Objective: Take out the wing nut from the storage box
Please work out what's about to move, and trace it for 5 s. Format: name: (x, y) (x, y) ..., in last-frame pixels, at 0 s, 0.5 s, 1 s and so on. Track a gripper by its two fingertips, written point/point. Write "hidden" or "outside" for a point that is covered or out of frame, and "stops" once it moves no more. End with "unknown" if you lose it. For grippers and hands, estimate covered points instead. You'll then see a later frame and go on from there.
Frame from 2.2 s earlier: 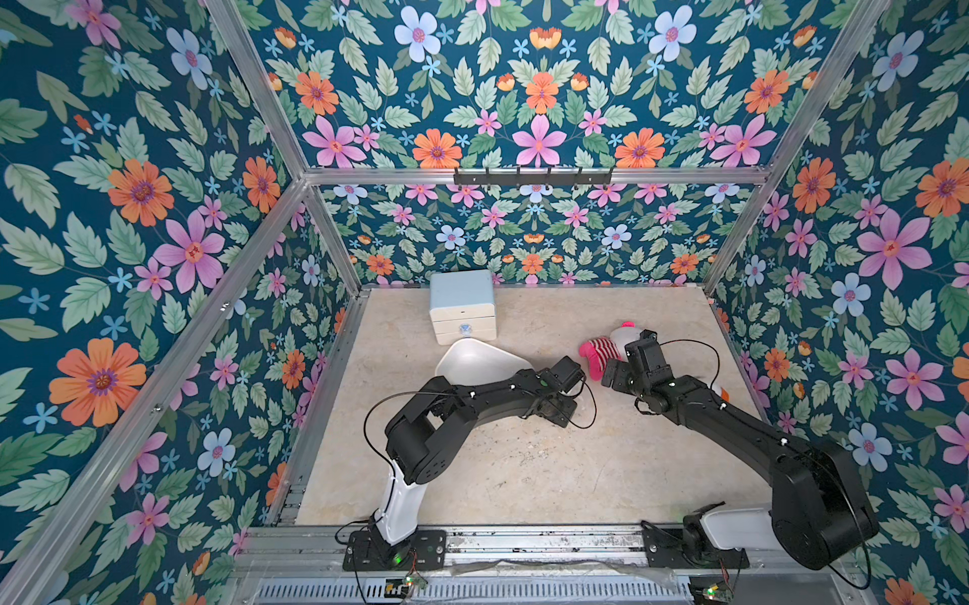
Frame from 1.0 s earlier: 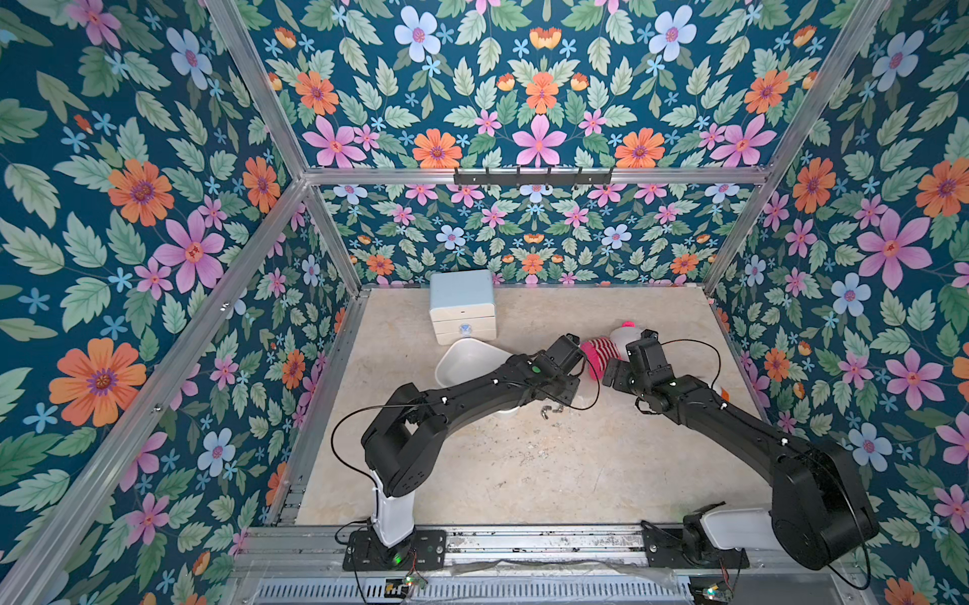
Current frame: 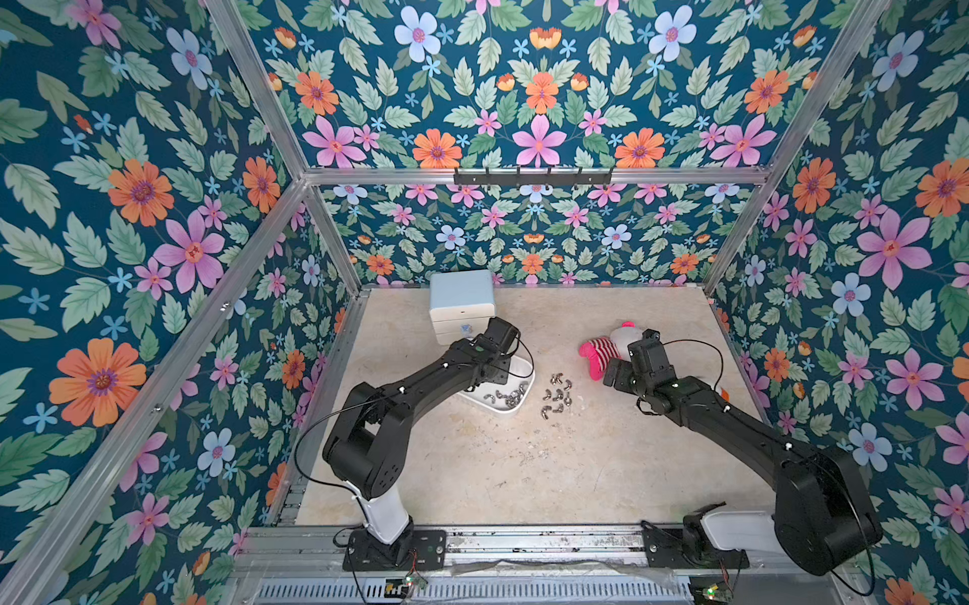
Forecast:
left gripper: (488, 381)/(497, 384) (454, 373)/(463, 375) (443, 375)/(452, 376) (444, 378)/(450, 380) (442, 386)/(447, 388) (437, 397)/(441, 398) (431, 403)/(437, 405) (433, 382)/(443, 383) (458, 381)/(469, 383) (487, 385)/(498, 388) (503, 387)/(513, 390)

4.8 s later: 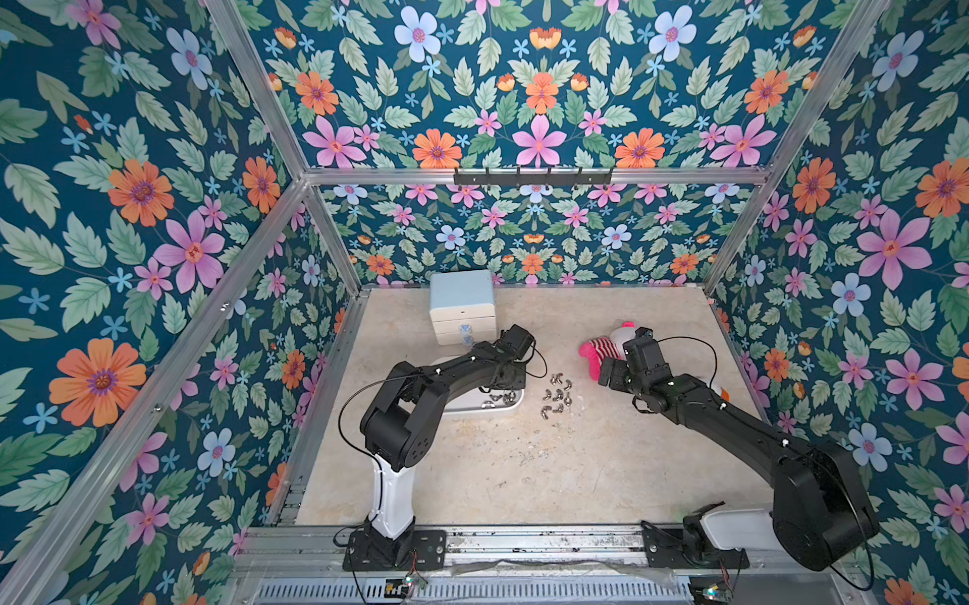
left gripper: (503, 387)/(513, 390) (504, 387)/(512, 389) (506, 386)/(510, 387) (506, 378)/(510, 380) (512, 373)/(516, 374) (530, 376)/(535, 377) (540, 379)/(545, 381) stops

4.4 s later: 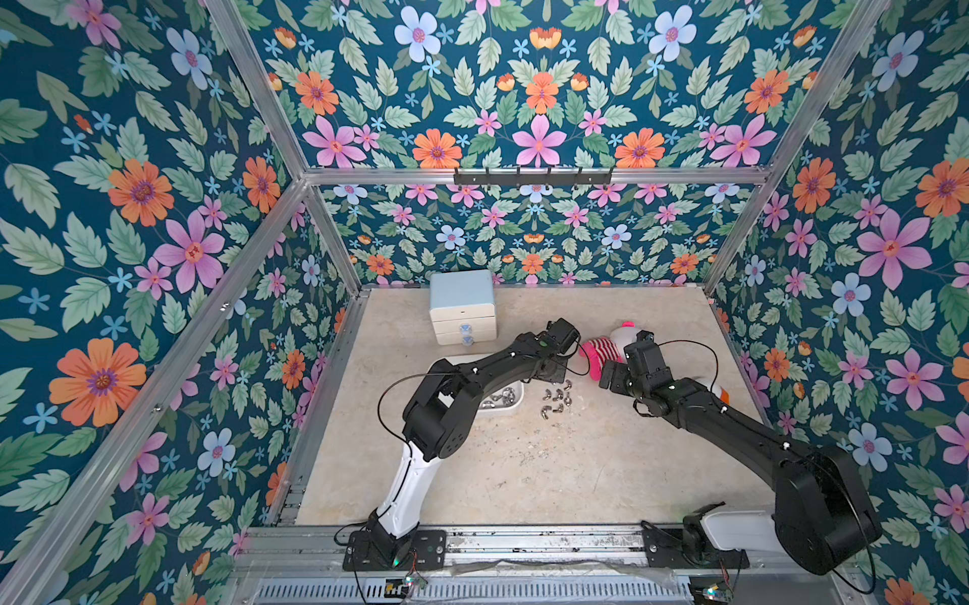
white storage box: (474, 384) (474, 384) (474, 384) (474, 384) (474, 384) (474, 384) (474, 384) (470, 378) (467, 385) (454, 387) (443, 385)
metal wing nut: (509, 395) (509, 395) (509, 395) (509, 395) (509, 395) (509, 395) (509, 395) (502, 377) (496, 378) (478, 372) (462, 361)
metal wing nut: (495, 398) (495, 398) (495, 398) (495, 398) (495, 398) (495, 398) (495, 398) (489, 384) (483, 388) (468, 385) (456, 376)
left gripper: (545, 378)/(551, 381) (544, 379)/(551, 382) (544, 380)/(551, 383) (528, 375)/(536, 377) (488, 358)/(497, 360) (434, 381)/(445, 383) (430, 396)/(438, 398) (429, 398)/(434, 399) (425, 410)/(429, 413) (417, 425)/(421, 428) (415, 429)/(419, 432)

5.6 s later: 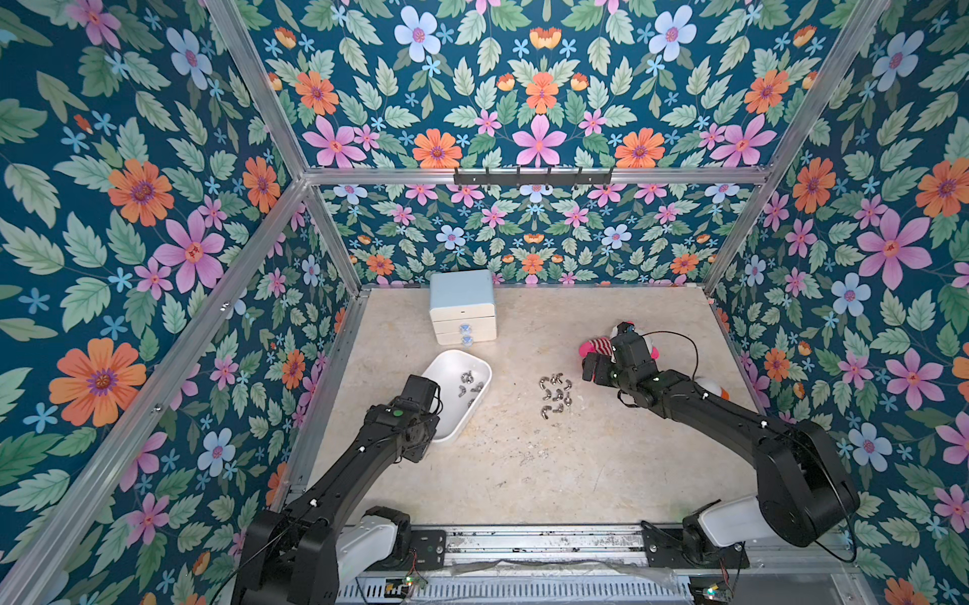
left gripper: (421, 437)/(425, 440) (431, 442)/(436, 445) (428, 431)/(438, 436) (442, 408)/(451, 412) (455, 384)/(464, 389) (463, 378)/(472, 382) (471, 376)/(480, 379) stops

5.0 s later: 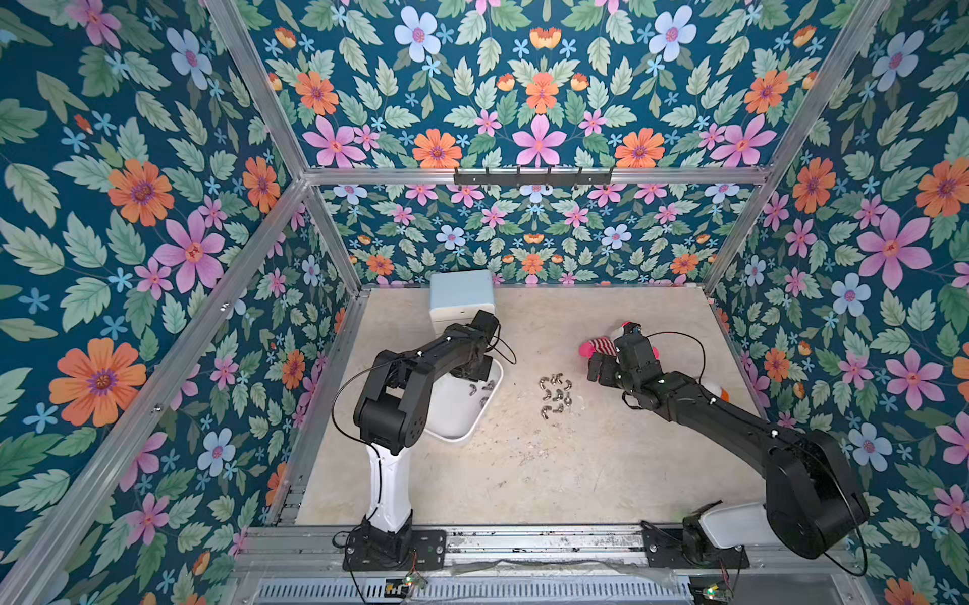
left gripper: (474, 378)/(478, 380) (472, 371)/(477, 372) (505, 368)/(510, 370) (523, 380)/(528, 382) (531, 384)/(535, 386) (532, 384)/(537, 386) (531, 384)/(539, 387) (533, 375)/(542, 378) (489, 361)/(498, 363) (474, 377)/(483, 378) (477, 381)/(485, 383)

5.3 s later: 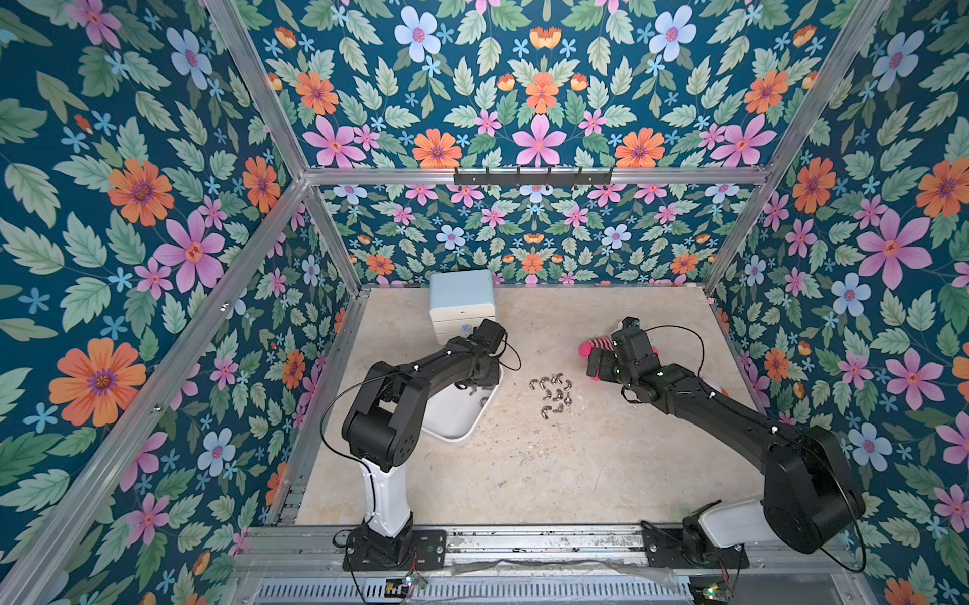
left gripper: (478, 384)/(486, 386) (483, 378)/(489, 380) (487, 372)/(492, 374) (498, 369)/(502, 370) (524, 379)/(529, 380) (533, 391)/(537, 393) (535, 396)/(539, 397) stops

